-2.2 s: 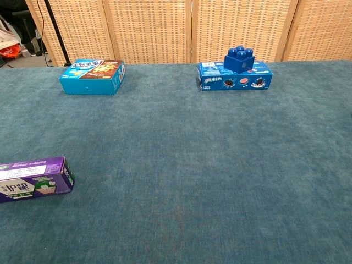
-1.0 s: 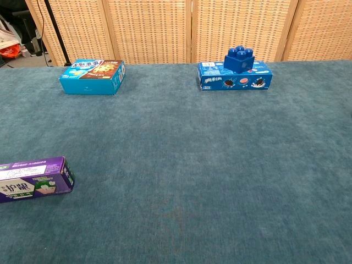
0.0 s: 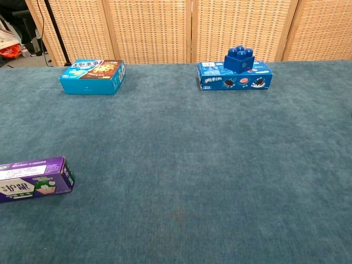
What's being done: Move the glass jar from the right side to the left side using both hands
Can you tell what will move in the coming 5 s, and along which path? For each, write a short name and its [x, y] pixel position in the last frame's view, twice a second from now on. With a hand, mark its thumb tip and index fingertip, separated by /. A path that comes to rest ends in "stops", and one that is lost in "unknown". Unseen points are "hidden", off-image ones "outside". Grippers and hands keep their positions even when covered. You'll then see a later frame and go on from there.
glass jar with black lid: hidden [351, 106] [341, 108] [312, 112] [274, 118] [235, 128] [204, 138] [183, 146] stops
right robot hand: outside outside outside outside [311, 98]/[280, 93] [270, 106]/[240, 100] [233, 118]/[208, 110] [210, 125]/[190, 115] [243, 94]/[215, 82] [283, 61]/[249, 41] outside

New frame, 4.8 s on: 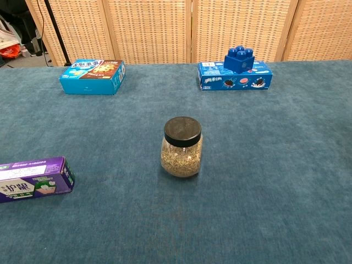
glass jar with black lid: [181, 146] [181, 146] [181, 146] [181, 146] [180, 145] [171, 138] [145, 122] [118, 113] [89, 109] [57, 107] [45, 106]
left robot hand: outside [39, 33]/[120, 35] [188, 102]/[224, 122] [223, 147]/[227, 164] [205, 155]/[202, 169] [182, 149]/[178, 163] [152, 129]/[147, 145] [124, 116]/[119, 132] [93, 106]/[96, 119] [61, 92]/[82, 100] outside

